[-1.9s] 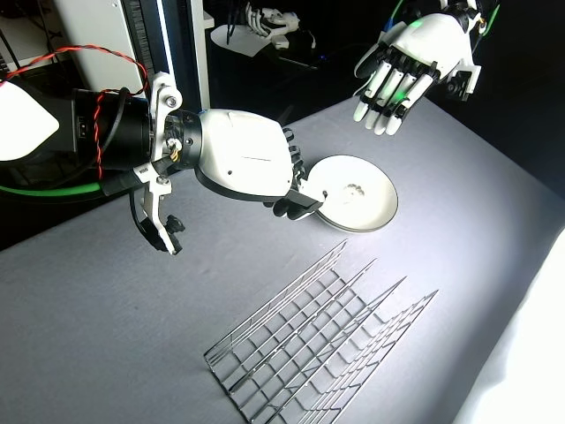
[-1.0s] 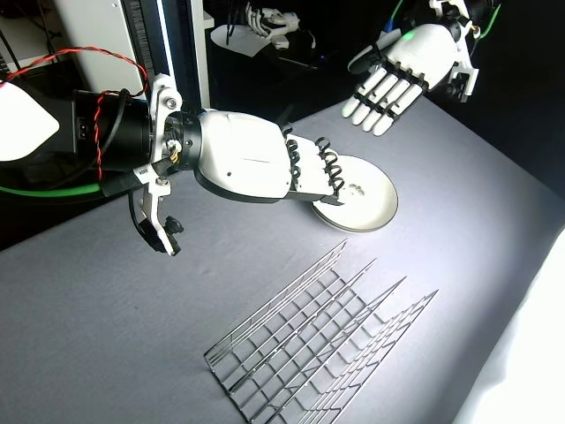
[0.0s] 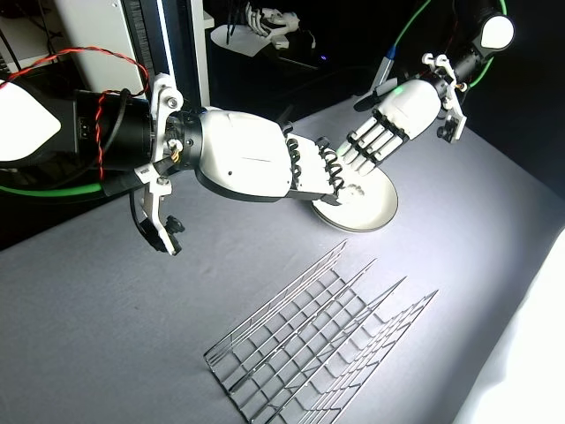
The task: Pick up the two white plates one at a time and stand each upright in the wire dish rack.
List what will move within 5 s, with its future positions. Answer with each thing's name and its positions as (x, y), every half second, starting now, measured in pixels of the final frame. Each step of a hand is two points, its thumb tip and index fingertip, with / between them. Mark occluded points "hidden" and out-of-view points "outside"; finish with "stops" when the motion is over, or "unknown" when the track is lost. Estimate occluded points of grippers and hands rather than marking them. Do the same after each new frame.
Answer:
left robot hand: (281, 180)/(339, 171) (281, 179)/(338, 170) (277, 180)/(335, 169) (269, 184)/(327, 170) (263, 191)/(324, 172) (259, 203)/(329, 174) (256, 215)/(335, 177) (258, 218)/(329, 177) (260, 222)/(323, 178) stops
right robot hand: (356, 108)/(336, 157) (361, 120)/(346, 168) (365, 128)/(352, 175) (367, 131)/(354, 177) (365, 133)/(353, 178) (358, 135)/(347, 180) (351, 136)/(340, 182) (362, 133)/(350, 180) (373, 130)/(360, 178) (368, 130)/(355, 178) (363, 130)/(351, 178)

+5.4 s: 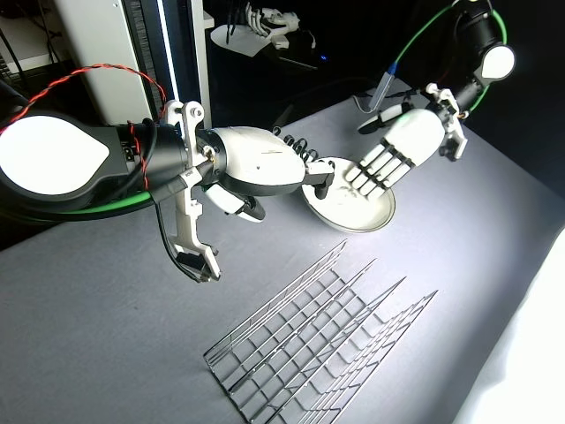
white plate: (347, 194) (338, 197) (334, 197) (334, 197) (334, 197) (334, 197) (334, 197) (334, 196) (333, 194) (335, 189) (343, 175)
left robot hand: (261, 217)/(321, 172) (259, 214)/(318, 170) (260, 217)/(316, 174) (268, 217)/(322, 178) (277, 224)/(328, 186) (289, 225)/(336, 190) (298, 216)/(339, 190) (304, 209)/(338, 188) (309, 203)/(339, 186) (318, 193)/(347, 176) (331, 172)/(358, 156)
right robot hand: (359, 131)/(347, 178) (348, 137)/(335, 184) (343, 141)/(329, 189) (342, 142)/(328, 190) (342, 142)/(328, 190) (342, 142)/(328, 190) (342, 142)/(328, 190) (342, 143)/(330, 190) (354, 140)/(347, 189) (382, 120)/(390, 174) (405, 92)/(429, 145)

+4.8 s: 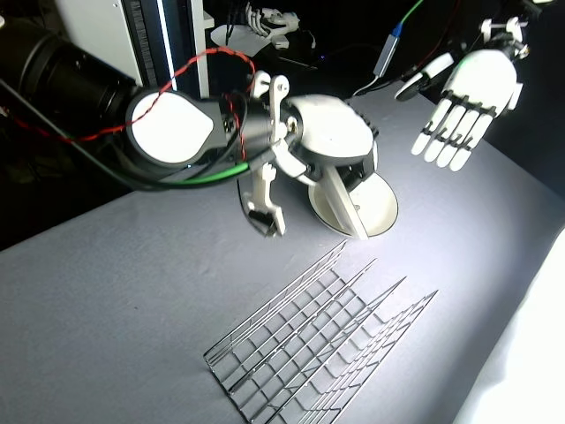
white plate: (341, 183) (346, 164) (361, 139) (381, 134) (394, 160) (391, 170) (385, 185) (371, 216) (358, 254) (341, 292) (331, 329)
left robot hand: (329, 180)/(356, 163) (333, 159)/(360, 146) (350, 135)/(377, 119) (364, 127)/(398, 110) (371, 150)/(423, 124) (369, 157)/(424, 135) (363, 172)/(416, 160) (350, 200)/(403, 190) (339, 238)/(392, 235) (328, 260)/(365, 285) (316, 303)/(361, 347)
right robot hand: (397, 98)/(415, 153) (418, 83)/(449, 132) (419, 81)/(453, 132) (418, 92)/(441, 150) (413, 94)/(437, 155) (403, 101)/(434, 163) (394, 104)/(426, 163) (384, 108)/(410, 160) (377, 114)/(392, 168) (369, 118)/(382, 171) (361, 125)/(373, 178)

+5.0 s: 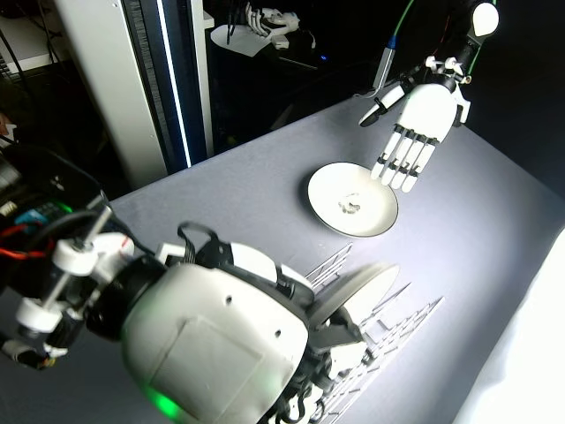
white plate: (331, 329) (320, 339) (320, 343) stops
white plate: (353, 200) (353, 200) (353, 200) (353, 200) (357, 198) (362, 195) (367, 192) (370, 193) (370, 196) stops
left robot hand: (316, 303)/(361, 347) (304, 316)/(345, 354) (305, 317)/(376, 370) (321, 226)/(433, 252) (319, 208)/(424, 214) (312, 209)/(400, 197) (304, 209)/(375, 180) (308, 218)/(368, 182) (325, 223)/(379, 188) (333, 223)/(383, 190) (336, 211)/(368, 190)
right robot hand: (361, 125)/(373, 178) (357, 128)/(369, 181) (354, 128)/(365, 180) (352, 129)/(362, 181) (349, 129)/(361, 181) (347, 130)/(359, 181) (344, 131)/(357, 181) stops

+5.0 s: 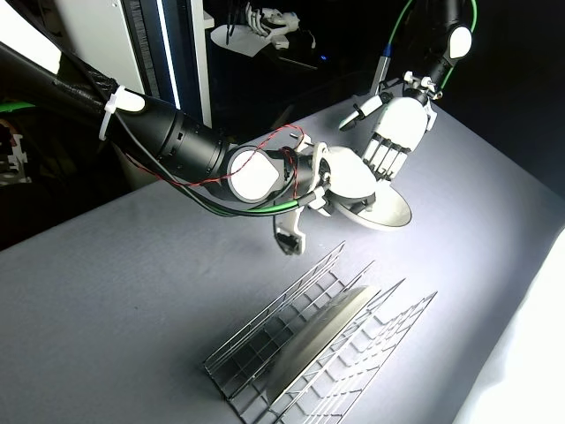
white plate: (371, 200) (367, 202) (365, 205) (366, 204) (367, 202) (367, 201) (365, 196) (363, 192) (361, 188) (361, 187) (360, 182)
left robot hand: (336, 211)/(368, 190) (332, 213)/(366, 192) (319, 221)/(372, 192) (321, 220)/(377, 189) (323, 218)/(383, 185) (325, 216)/(387, 182) (324, 211)/(383, 179) (324, 206)/(378, 175) (324, 202)/(375, 173) (326, 208)/(375, 178) (338, 191)/(365, 176)
right robot hand: (341, 128)/(355, 180) (339, 127)/(354, 179) (337, 126)/(350, 178) (348, 130)/(364, 181) (359, 135)/(378, 185) (367, 138)/(388, 188) (364, 137)/(384, 187) (360, 137)/(380, 186) stops

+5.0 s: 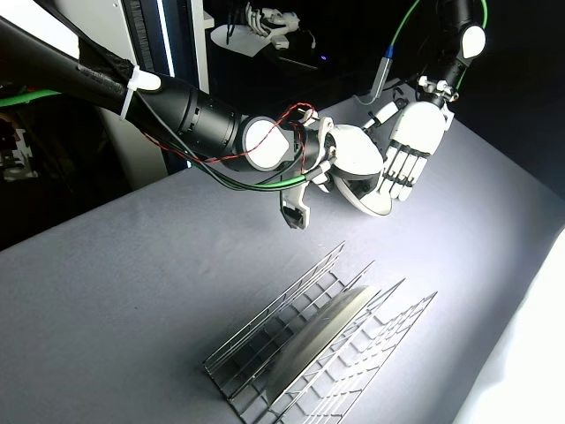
white plate: (360, 182) (349, 173) (338, 163) (332, 152) (346, 138) (367, 138) (368, 170) (350, 218) (331, 261) (315, 282) (315, 286)
left robot hand: (338, 191)/(365, 176) (331, 177)/(359, 162) (324, 163)/(352, 149) (320, 149)/(348, 135) (331, 135)/(361, 121) (348, 132)/(386, 112) (345, 157)/(394, 142) (329, 204)/(376, 198) (313, 246)/(358, 249) (302, 259)/(353, 272) (309, 235)/(398, 264)
right robot hand: (358, 136)/(375, 185) (369, 130)/(387, 180) (379, 124)/(398, 175) (388, 117)/(409, 169) (396, 108)/(419, 160) (393, 100)/(414, 153) (377, 100)/(395, 155) stops

